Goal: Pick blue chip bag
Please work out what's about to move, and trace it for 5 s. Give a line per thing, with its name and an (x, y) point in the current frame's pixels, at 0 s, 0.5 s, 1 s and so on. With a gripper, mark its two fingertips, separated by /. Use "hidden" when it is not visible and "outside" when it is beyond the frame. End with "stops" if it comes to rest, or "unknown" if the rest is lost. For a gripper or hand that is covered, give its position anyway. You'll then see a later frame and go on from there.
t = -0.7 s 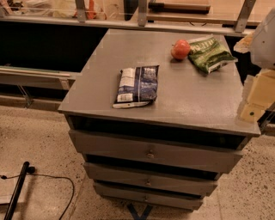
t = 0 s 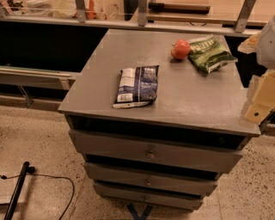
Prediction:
robot gripper with yellow fingers: (244, 122)/(238, 49) (245, 136)/(242, 69) (224, 140)/(231, 78) (192, 139)/(213, 80) (159, 139)/(194, 82) (157, 136)/(195, 82) (157, 125)/(200, 80) (155, 113)/(200, 78) (147, 108)/(188, 73) (133, 105)/(169, 71) (125, 106)/(161, 72)

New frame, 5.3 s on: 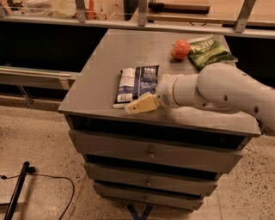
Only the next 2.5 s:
blue chip bag: (137, 87) (134, 87) (134, 83) (137, 75) (136, 67) (136, 61)
robot gripper with yellow fingers: (126, 110)/(163, 76) (128, 106)/(154, 82) (133, 96)/(150, 81) (138, 85)/(149, 76) (141, 78)/(151, 68) (143, 73)/(153, 62)

